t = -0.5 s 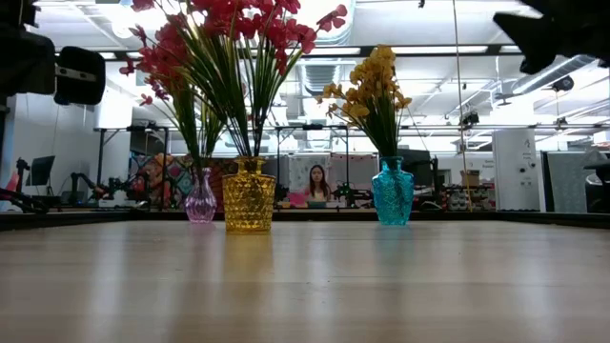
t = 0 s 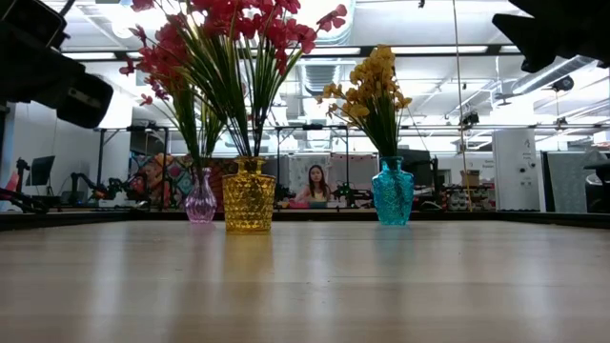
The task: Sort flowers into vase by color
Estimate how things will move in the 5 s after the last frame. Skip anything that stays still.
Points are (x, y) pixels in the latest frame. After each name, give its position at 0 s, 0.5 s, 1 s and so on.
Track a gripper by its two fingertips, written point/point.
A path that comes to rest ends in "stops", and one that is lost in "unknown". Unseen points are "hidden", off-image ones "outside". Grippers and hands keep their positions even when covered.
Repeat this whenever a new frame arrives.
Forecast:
robot's left gripper: (72, 71)/(72, 71) (73, 83)/(73, 83) (73, 92)/(73, 92) stops

